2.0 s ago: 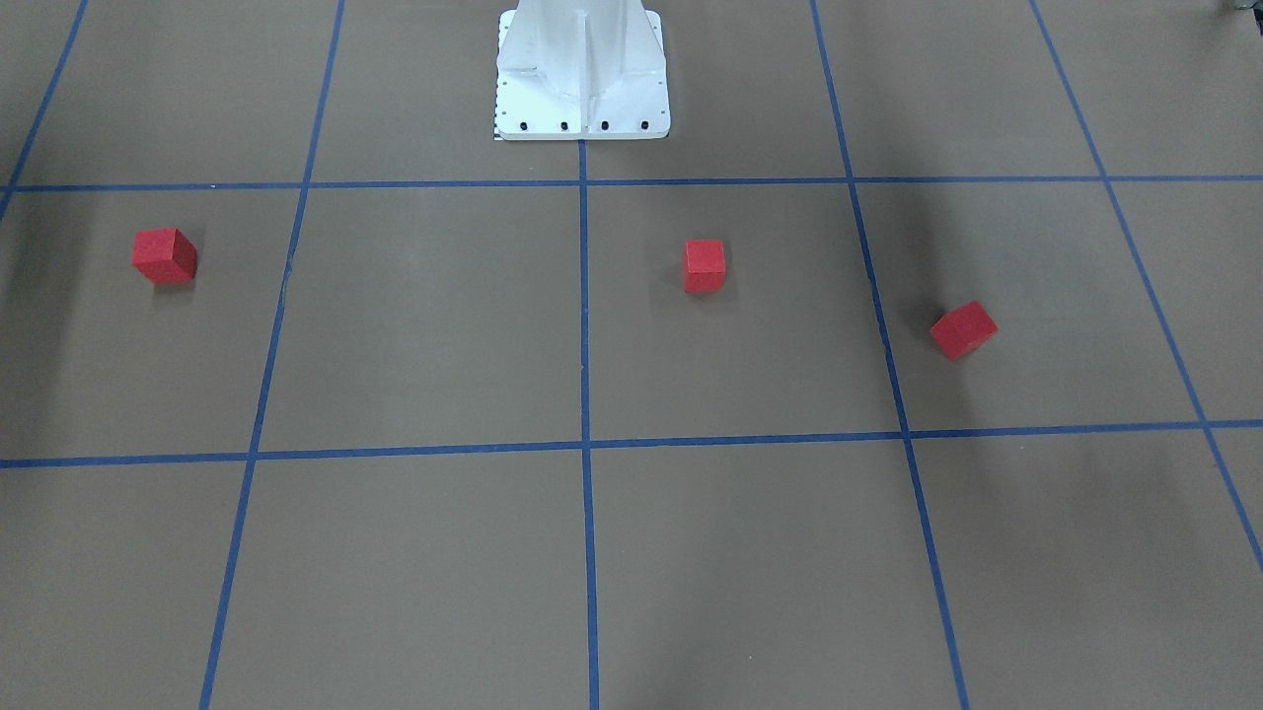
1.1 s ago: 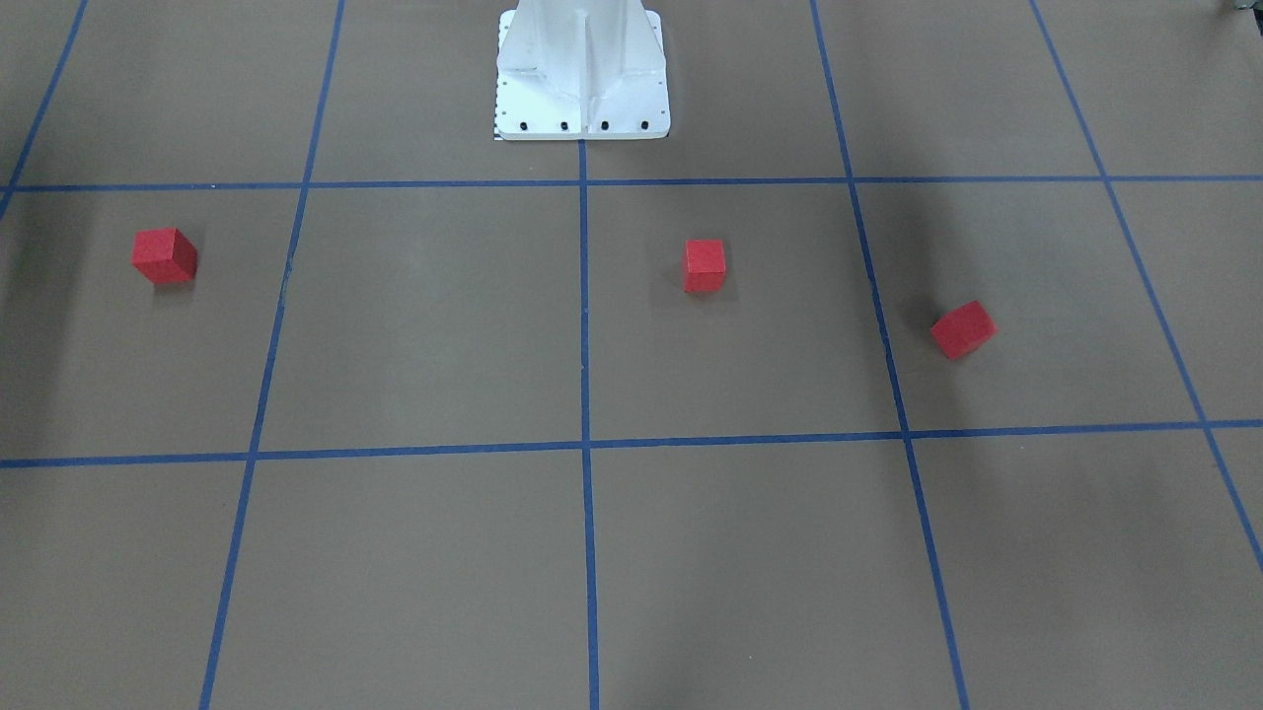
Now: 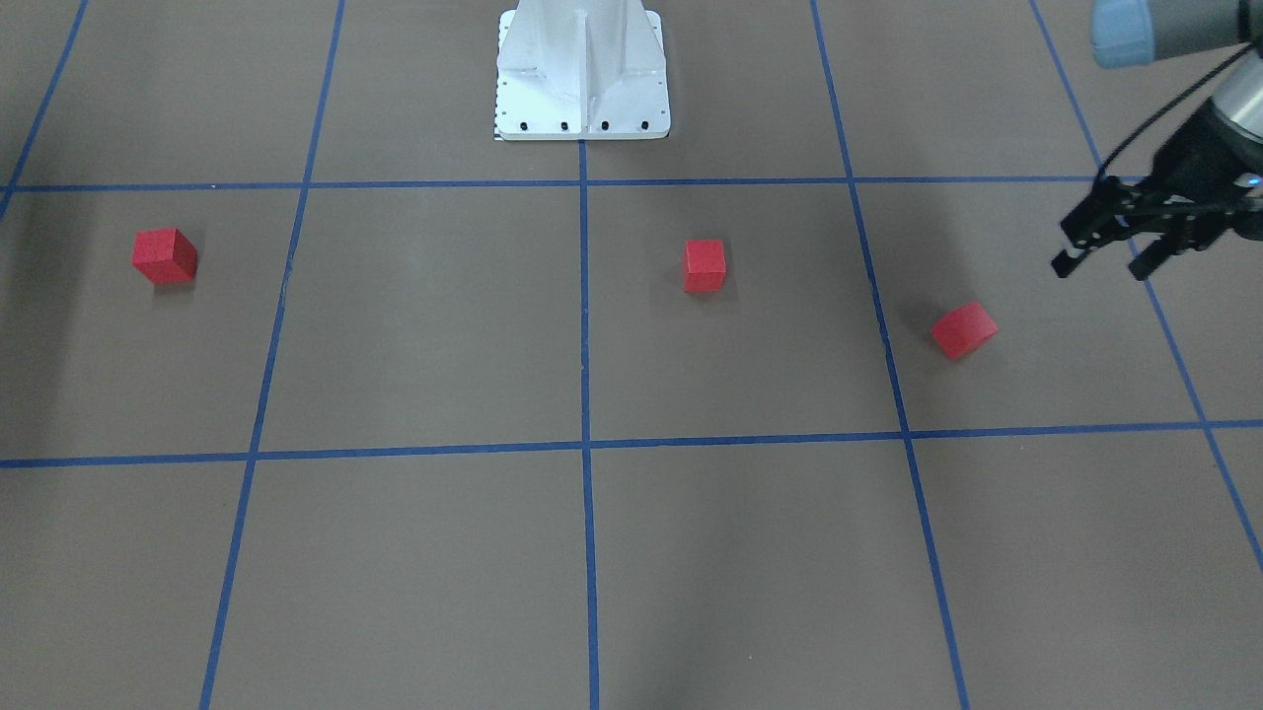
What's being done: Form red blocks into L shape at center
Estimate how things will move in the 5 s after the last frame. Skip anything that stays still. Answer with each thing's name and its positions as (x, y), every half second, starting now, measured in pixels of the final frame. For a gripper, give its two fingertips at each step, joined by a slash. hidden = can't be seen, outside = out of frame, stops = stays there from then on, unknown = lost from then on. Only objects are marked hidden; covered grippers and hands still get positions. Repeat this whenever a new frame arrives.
red block: (705, 266) (705, 266) (705, 266) (705, 266) (705, 266) (703, 266) (698, 265) (692, 264) (654, 306) (618, 350) (607, 369)
robot's left gripper: (1129, 276)/(1057, 273) (857, 240)/(787, 238) (746, 237)/(679, 237) (735, 250)/(669, 251) (736, 257)/(672, 260) (729, 259)/(667, 262) (723, 268)/(666, 270) (708, 268)/(671, 268) (670, 298)/(630, 300) (628, 360)/(587, 364) (607, 383)/(566, 387)

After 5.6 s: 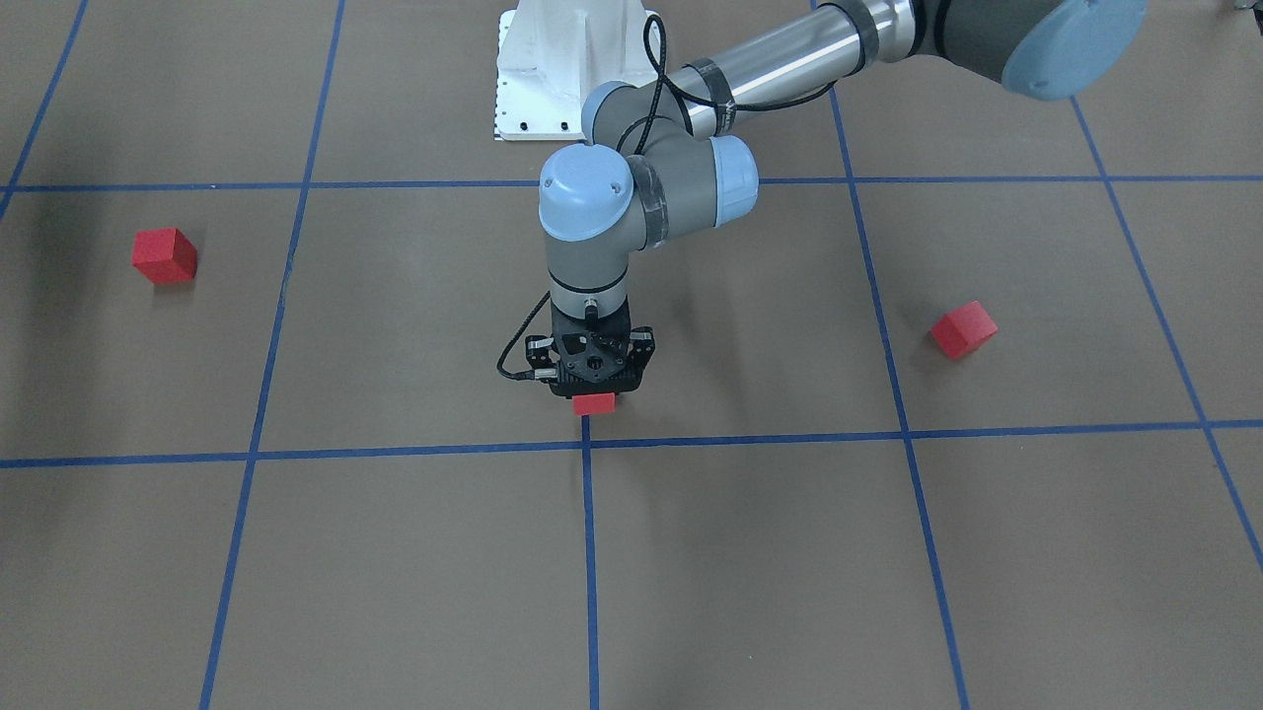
robot's left gripper: (613, 390)/(573, 393) (612, 390)/(572, 392) (621, 383)/(557, 386) (641, 377)/(562, 381) (785, 381)/(696, 388) (894, 391)/(805, 396) (916, 395)/(827, 401) stops
robot's right gripper: outside outside outside outside (33, 348)/outside (132, 308)/(54, 323) (151, 279)/(79, 290) (184, 273)/(113, 281) (196, 260)/(127, 267) (202, 251)/(138, 259) (187, 251)/(148, 255)

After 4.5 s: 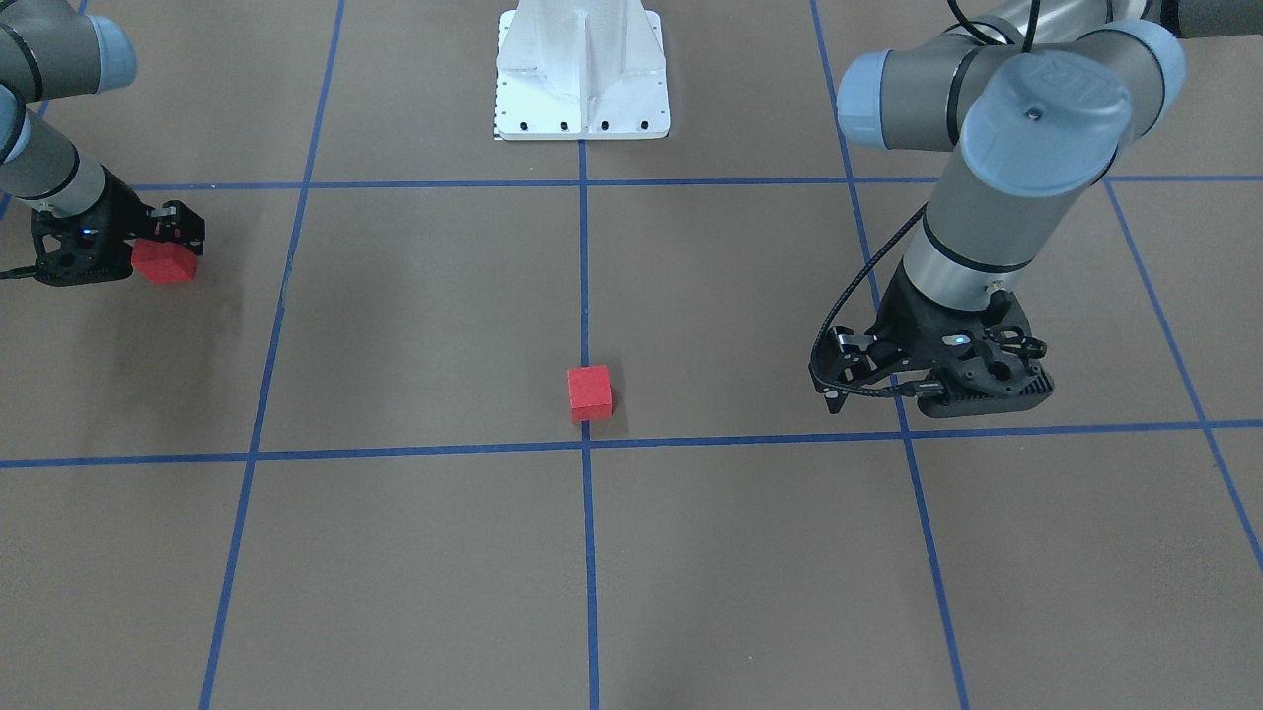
red block: (164, 256) (182, 265) (200, 274) (288, 291) (446, 306) (565, 306) (583, 324) (589, 337) (587, 346) (585, 355) (584, 358)
robot's left gripper: (922, 397)/(834, 404) (922, 396)/(835, 404) (935, 403)/(849, 408) (969, 414)/(885, 415) (976, 418)/(892, 420) (980, 437)/(899, 437) stops
robot's right gripper: (203, 251)/(138, 259) (188, 251)/(147, 255) (186, 248)/(147, 252) (324, 289)/(280, 296) (493, 294)/(450, 304) (598, 277)/(557, 284) (620, 289)/(579, 292) (609, 319)/(569, 322) (608, 331)/(568, 334) (606, 341)/(565, 344) (601, 347)/(560, 350)

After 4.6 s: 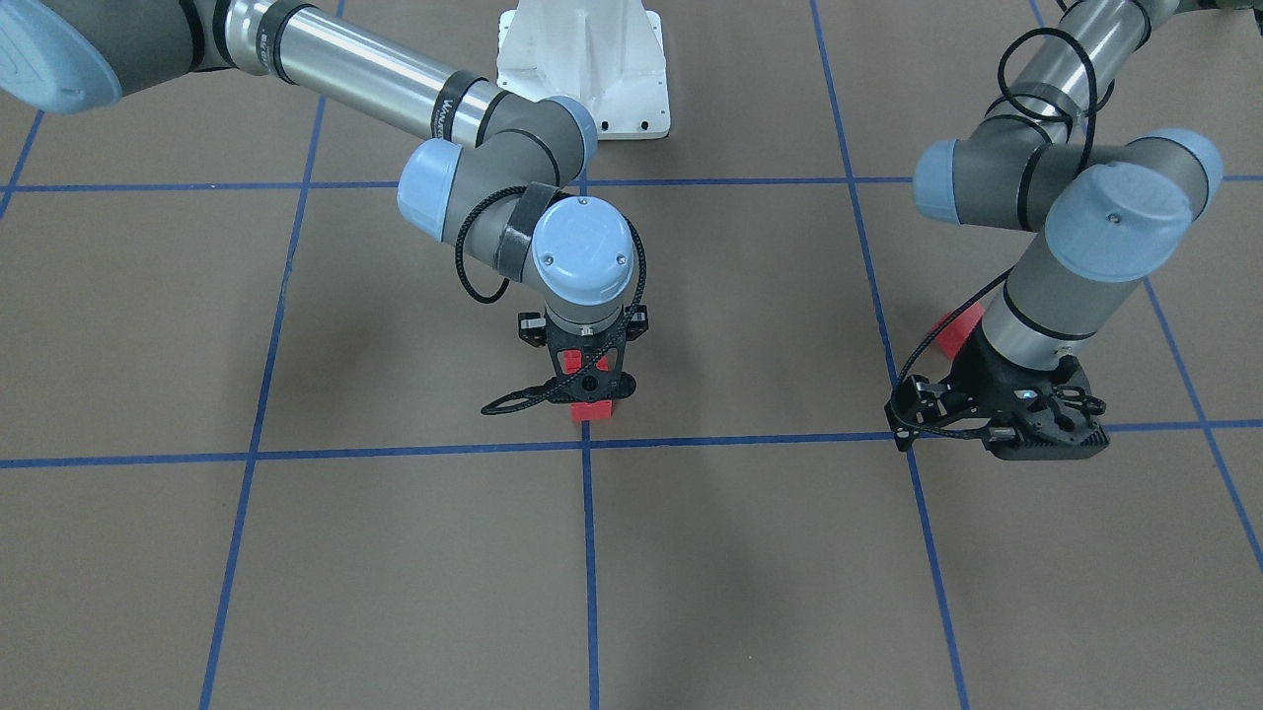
robot's left gripper: (980, 443)/(901, 444) (981, 443)/(901, 444) (981, 443)/(902, 444) (982, 444)/(902, 444) (982, 444)/(903, 444) (983, 444)/(903, 444) (983, 442)/(904, 443) (1022, 384)/(946, 389) (1050, 324)/(979, 334) (1035, 304)/(966, 313) (1032, 307)/(963, 316)
robot's right gripper: (604, 342)/(564, 345) (601, 347)/(561, 350) (604, 349)/(564, 353) (606, 349)/(566, 353) (605, 351)/(564, 354) (618, 349)/(558, 355) (626, 348)/(554, 355) (562, 360)/(480, 365) (375, 413)/(282, 418) (272, 440)/(173, 448) (268, 438)/(169, 446)

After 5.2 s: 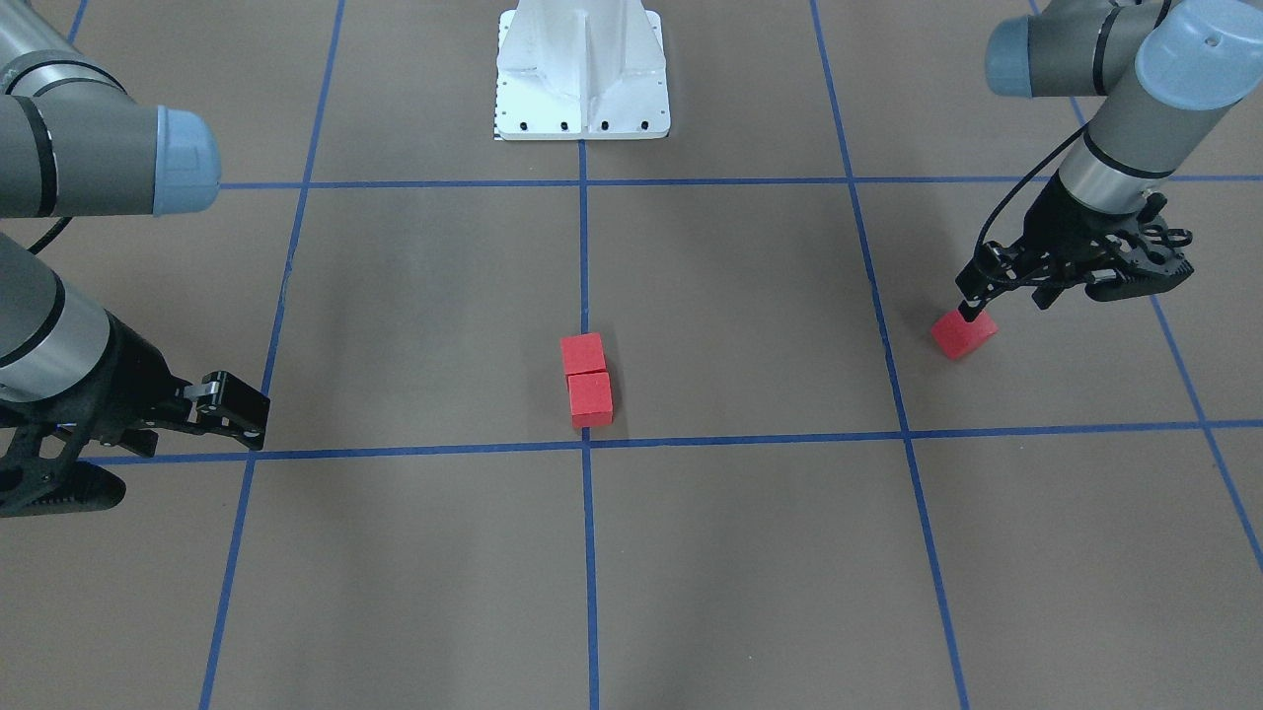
robot's left gripper: (1034, 306)/(966, 316) (1045, 294)/(981, 312) (1033, 309)/(971, 329) (1016, 325)/(954, 344) (1006, 328)/(946, 346) (1003, 338)/(943, 355) (993, 329)/(934, 345) (988, 321)/(931, 336) (993, 321)/(937, 337) (995, 327)/(944, 341) (993, 333)/(959, 343)
robot's right gripper: (259, 440)/(160, 448) (235, 444)/(136, 451) (234, 444)/(135, 451) (234, 443)/(135, 449) (235, 442)/(136, 449) (234, 442)/(136, 448) (232, 441)/(134, 446) stops

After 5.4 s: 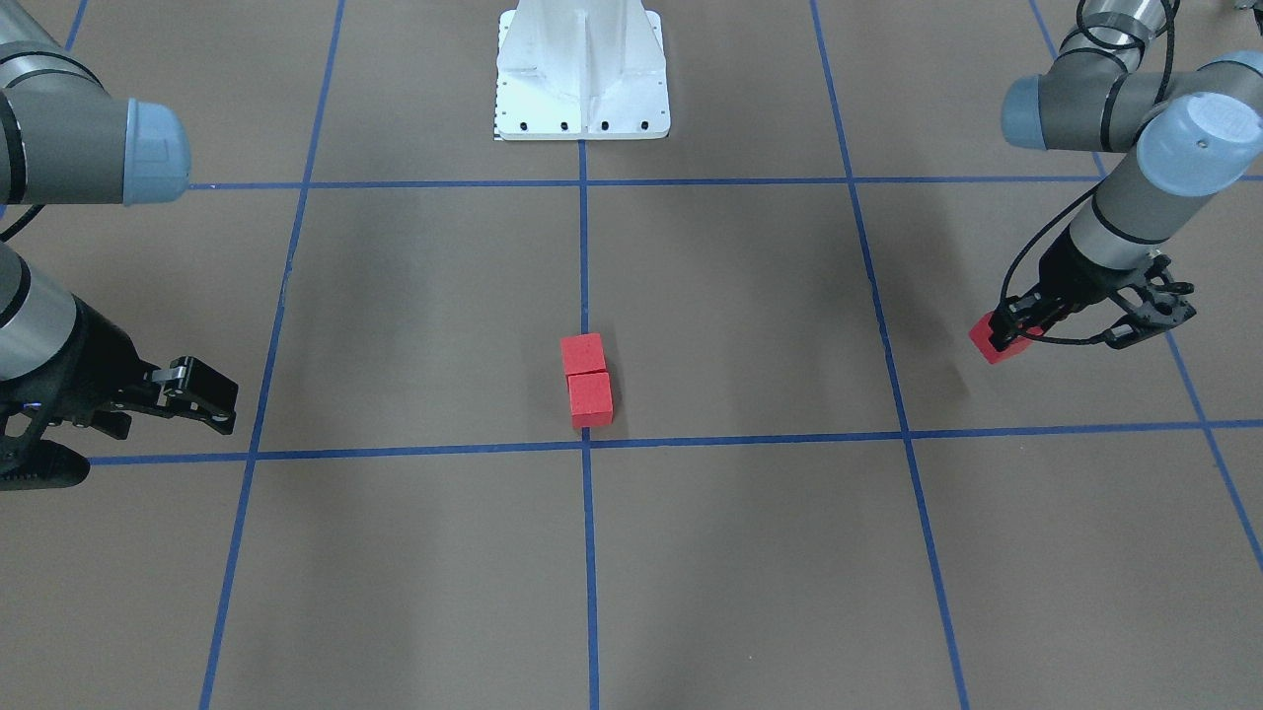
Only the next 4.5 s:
red block: (1001, 335) (982, 345) (914, 360) (795, 380) (675, 400) (652, 408) (650, 413) (648, 415) (642, 410) (636, 405)
robot's left gripper: (1029, 334)/(995, 346) (1041, 344)/(1007, 358) (941, 345)/(911, 369) (773, 337)/(752, 370) (675, 379)/(665, 418) (672, 394)/(671, 434) (663, 394)/(666, 433) (654, 389)/(662, 427) (648, 384)/(656, 423) (643, 380)/(651, 418)
robot's right gripper: (228, 425)/(132, 431) (225, 424)/(129, 429) (217, 423)/(122, 427) (210, 416)/(115, 421) (195, 416)/(99, 421) (189, 418)/(92, 421) (180, 420)/(83, 423) (173, 421)/(76, 424) stops

